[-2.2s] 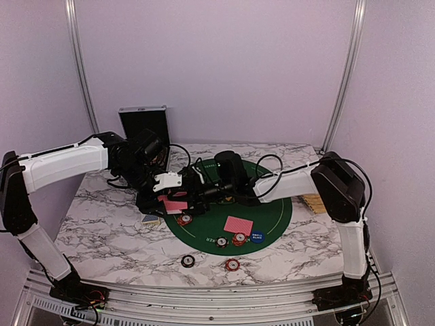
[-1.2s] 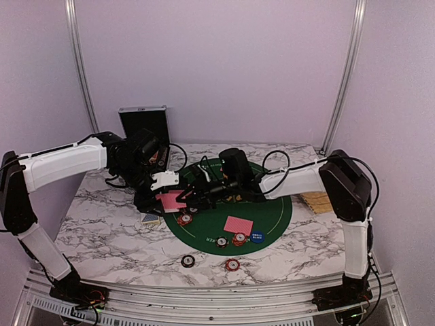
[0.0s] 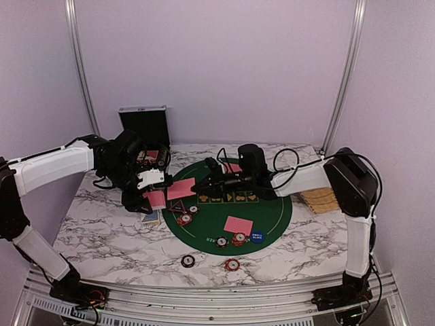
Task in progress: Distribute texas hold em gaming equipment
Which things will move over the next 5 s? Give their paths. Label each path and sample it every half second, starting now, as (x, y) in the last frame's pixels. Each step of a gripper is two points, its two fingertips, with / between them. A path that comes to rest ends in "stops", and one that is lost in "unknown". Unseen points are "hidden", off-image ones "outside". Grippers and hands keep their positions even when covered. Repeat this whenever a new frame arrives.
red-backed card deck: (155, 200) (152, 200) (152, 200) (153, 200) (155, 200) (161, 198) (166, 197) (167, 197) stops
red-backed playing card: (181, 189) (177, 177) (178, 182) (180, 186) stops
red-backed playing card: (155, 198) (152, 199) (152, 199) (153, 199) (155, 198) (161, 197) (166, 196) (167, 196) (168, 196) (169, 197) (172, 197)
robot's left gripper: (150, 197)/(151, 213) (147, 197)/(149, 213) (148, 197)/(149, 213) (148, 197)/(149, 213) (149, 197)/(150, 213) (156, 193)/(157, 209) (161, 195)/(162, 211) stops
robot's right gripper: (192, 189)/(192, 189) (186, 178)/(186, 178) (187, 185)/(187, 186) (186, 182)/(192, 188) (191, 181)/(205, 190) (187, 189)/(198, 199) (172, 189)/(180, 201) (166, 194)/(174, 206) (162, 196)/(169, 208) (157, 196)/(163, 208) (169, 195)/(173, 202)

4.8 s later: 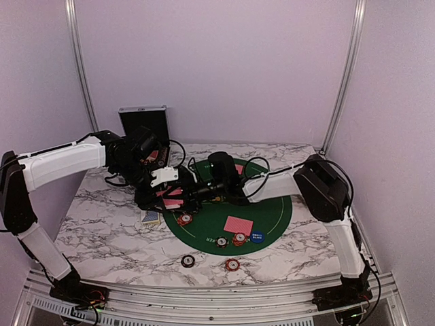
red-backed playing card: (171, 197) (175, 196) (179, 198) (186, 199) (203, 191) (229, 175) (240, 168) (239, 169) (239, 171) (239, 171) hidden
robot's right gripper: (165, 196)/(170, 205) (174, 195)/(177, 200) (179, 196)/(183, 201) (185, 194)/(185, 194) (204, 182)/(204, 182) (237, 147)/(237, 147) (242, 165)/(243, 167) (241, 159)/(246, 164) (247, 149)/(260, 155) (212, 190)/(225, 198) (181, 194)/(190, 204)

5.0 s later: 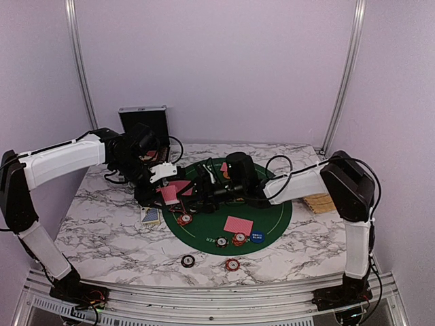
red-backed playing card: (168, 193) (170, 194) (171, 195) (172, 195) (174, 194) (177, 194) (190, 195) (204, 196) (217, 197) (245, 217) (249, 223)
robot's right gripper: (178, 196)/(186, 206) (170, 192)/(177, 203) (161, 194)/(168, 204) (165, 198)/(171, 208) (174, 197)/(179, 205) (178, 195)/(181, 200) (182, 195)/(183, 196) (188, 193)/(188, 193) (220, 196)/(220, 196) (249, 218)/(249, 218) (253, 222)/(257, 224)

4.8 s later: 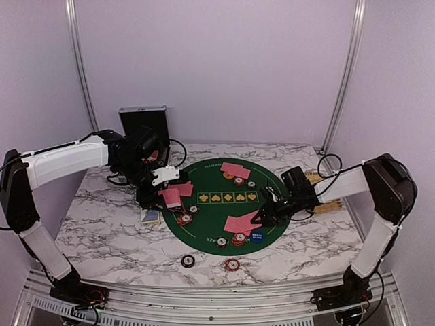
robot's right gripper: (252, 221)/(253, 222) (258, 222)/(267, 226) (227, 200)/(239, 207) (181, 199)/(189, 210) (170, 195)/(177, 207) (162, 196)/(169, 208) (170, 199)/(176, 210) (175, 199)/(178, 205) (179, 198)/(181, 202) (184, 198)/(185, 200) (186, 198)/(187, 200)

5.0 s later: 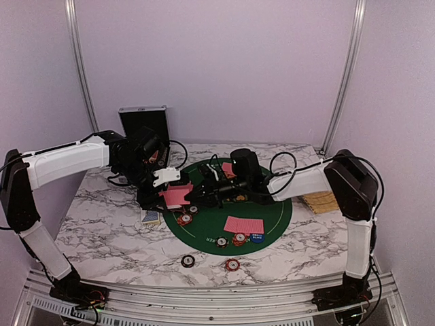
red-backed card deck: (171, 199) (171, 199) (168, 198) (159, 200) (155, 202) stops
red-backed playing card: (177, 196) (177, 196) (193, 190) (208, 172) (212, 170) hidden hidden hidden hidden (211, 199) (211, 199)
robot's left gripper: (165, 195)/(166, 211) (165, 195)/(166, 211) (162, 195)/(163, 211) (154, 196)/(156, 212) (149, 199)/(151, 215) stops
robot's right gripper: (186, 198)/(187, 200) (186, 197)/(186, 197) (204, 189)/(204, 189) (216, 176)/(216, 176) (217, 172)/(217, 172) (218, 175)/(218, 175) (215, 189)/(215, 189) (218, 200)/(218, 200) (215, 207)/(216, 203) (212, 199)/(221, 184) (220, 171)/(241, 164)

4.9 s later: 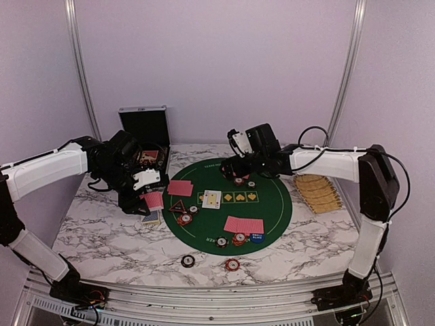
red-backed card deck: (152, 200) (152, 200) (155, 199) (161, 198) (164, 198) stops
robot's left gripper: (146, 198)/(148, 214) (146, 198)/(148, 214) (149, 196)/(151, 212) (156, 195)/(157, 211) (159, 195)/(161, 211) stops
robot's right gripper: (220, 170)/(241, 162) (214, 191)/(229, 194) (198, 193)/(208, 202) (173, 193)/(180, 205) (169, 192)/(175, 204) (158, 193)/(164, 205) (152, 196)/(159, 207) (153, 199)/(160, 210) (158, 198)/(164, 209) stops

